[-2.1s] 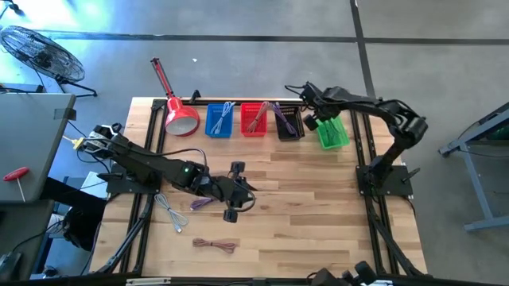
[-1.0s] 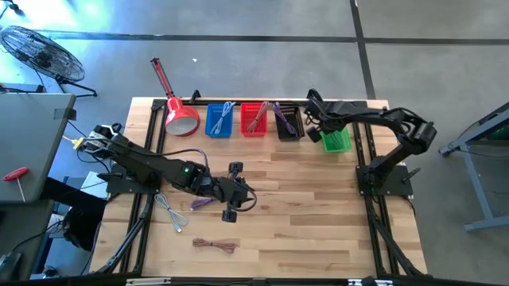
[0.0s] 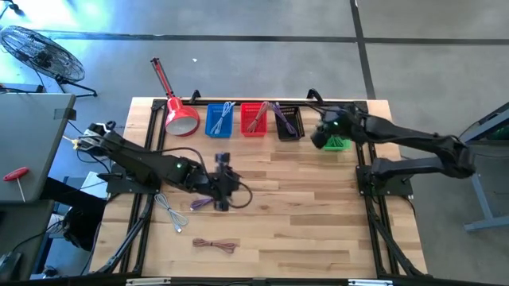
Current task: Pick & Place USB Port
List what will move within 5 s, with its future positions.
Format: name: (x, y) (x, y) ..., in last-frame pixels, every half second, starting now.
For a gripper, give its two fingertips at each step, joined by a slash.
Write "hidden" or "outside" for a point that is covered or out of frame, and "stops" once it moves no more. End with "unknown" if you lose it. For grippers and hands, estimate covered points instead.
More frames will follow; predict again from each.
purple coiled cable: (210, 200) (210, 200) (210, 200) (210, 200) (210, 200) (210, 200) (211, 196) (230, 188) (271, 175) (277, 180) (282, 185)
robot's left gripper: (241, 176)/(240, 183) (214, 186)/(215, 193) (206, 183)/(210, 195) (208, 193)/(211, 205) (212, 193)/(214, 205) (210, 191)/(212, 202) (211, 193)/(211, 194) (229, 184)/(229, 184) (273, 178)/(273, 178) (283, 190)/(283, 190) (288, 187)/(288, 187)
robot's right gripper: (316, 125)/(323, 120) (299, 161)/(300, 152) (302, 180)/(300, 169) (304, 186)/(302, 175) (303, 184)/(302, 173) (303, 184)/(301, 173) (303, 184)/(301, 173) (303, 184)/(302, 173) (303, 184)/(302, 172) (305, 186)/(303, 174) (300, 188)/(298, 176)

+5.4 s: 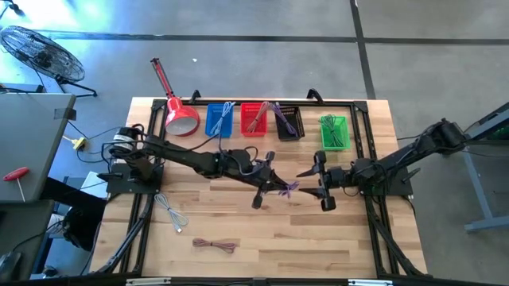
purple coiled cable: (287, 189) (287, 191) (286, 195) (287, 194) (289, 189) (289, 190) (290, 190) (291, 190) (293, 179) (295, 153) (297, 126)
robot's left gripper: (290, 189)/(289, 189) (289, 190)/(289, 190) (289, 190)/(289, 190) (289, 190)/(289, 191) (287, 189)/(287, 189) (288, 189)/(288, 189) (288, 188)/(288, 189) (287, 193)/(286, 195) (287, 184)/(285, 195) (276, 167)/(276, 179) (260, 176)/(260, 188)
robot's right gripper: (298, 189)/(296, 177) (284, 197)/(281, 185) (280, 200)/(278, 188) (283, 201)/(280, 188) (286, 203)/(282, 190) (282, 197)/(280, 184) (280, 191)/(280, 189) (280, 190)/(280, 189) (280, 184)/(280, 184) (297, 144)/(297, 144) (290, 117)/(290, 117)

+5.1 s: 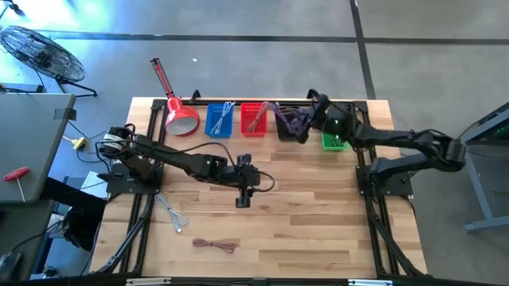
purple coiled cable: (297, 121) (293, 118) (289, 116) (285, 114) (285, 116) stops
robot's left gripper: (260, 177)/(260, 188) (258, 177)/(257, 188) (255, 179)/(255, 190) (256, 180)/(256, 191) (255, 180)/(255, 191) (250, 178)/(250, 189) (216, 206)/(214, 217) (215, 231)/(215, 243) (211, 233)/(210, 245) (211, 239)/(211, 250) (214, 243)/(214, 249)
robot's right gripper: (291, 112)/(291, 112) (278, 115)/(279, 115) (282, 114)/(282, 113) (283, 117)/(285, 115) (282, 117)/(288, 111) (280, 117)/(286, 110) (277, 155)/(281, 145) (279, 176)/(283, 165) (280, 183)/(283, 171) (280, 184)/(283, 172) (280, 189)/(282, 177)

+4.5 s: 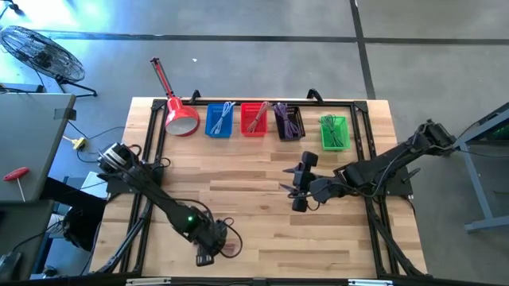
pink coiled cable: (215, 245) (215, 245) (215, 243) (224, 227) (243, 215) (256, 202) (262, 189) (267, 193) (270, 197) stops
robot's left gripper: (211, 239)/(211, 250) (214, 243)/(214, 249) (215, 244)/(215, 245) (223, 231)/(223, 231) (240, 191)/(240, 192) (255, 224)/(255, 225) (256, 184)/(256, 185) (260, 194)/(260, 195) (265, 198)/(265, 198) stops
robot's right gripper: (280, 184)/(283, 172) (280, 189)/(282, 177) (278, 192)/(280, 180) (279, 197)/(279, 184) (277, 210)/(276, 195) (280, 224)/(276, 210) (272, 204)/(272, 191) (268, 206)/(266, 193) (268, 210)/(266, 196) (266, 208)/(265, 195) (265, 205)/(264, 195)

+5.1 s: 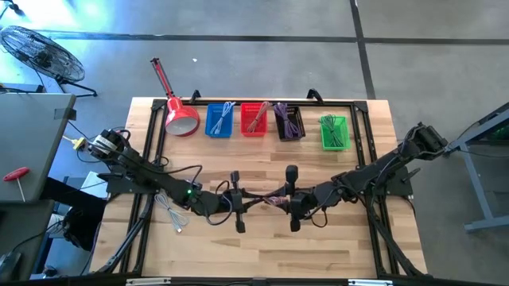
pink coiled cable: (272, 199) (272, 201) (283, 180) (290, 141) (275, 118) (260, 110) (258, 111) (257, 114) (257, 116) (255, 117) (251, 117)
robot's left gripper: (266, 197)/(266, 198) (265, 195)/(266, 200) (265, 192)/(266, 205) (248, 171)/(252, 183) (243, 172)/(247, 183) (238, 173)/(242, 184) (235, 174)/(239, 185) stops
robot's right gripper: (265, 203)/(265, 197) (265, 198)/(265, 197) (270, 184)/(271, 183) (293, 139)/(293, 138) (272, 105)/(272, 104) (253, 106)/(254, 105) (254, 110)/(254, 109) (254, 115)/(254, 115) (257, 119)/(258, 117) (257, 118)/(260, 111) (255, 112)/(259, 102)

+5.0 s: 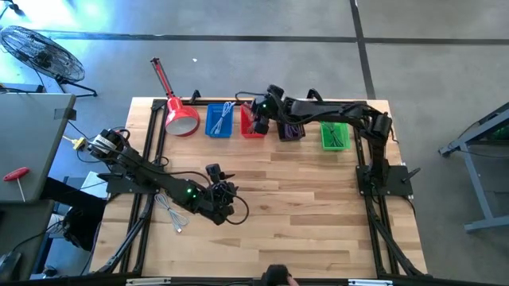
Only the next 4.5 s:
white coiled cable: (171, 212) (171, 212) hidden hidden hidden hidden hidden (208, 180) (220, 140) (232, 110)
robot's left gripper: (235, 175)/(238, 186) (224, 169)/(228, 180) (183, 188)/(182, 200) (171, 208)/(169, 220) (171, 209)/(168, 220) (172, 205)/(169, 216) (176, 210)/(176, 211) (211, 186)/(211, 186) (226, 136)/(226, 137) (234, 104)/(234, 104)
robot's right gripper: (255, 112)/(259, 102) (259, 129)/(262, 117) (276, 168)/(276, 156) (278, 189)/(276, 177) (274, 202)/(272, 190) (271, 207)/(268, 195) (269, 208)/(266, 197) (271, 227)/(265, 216) (280, 239)/(273, 227) (286, 244)/(281, 232)

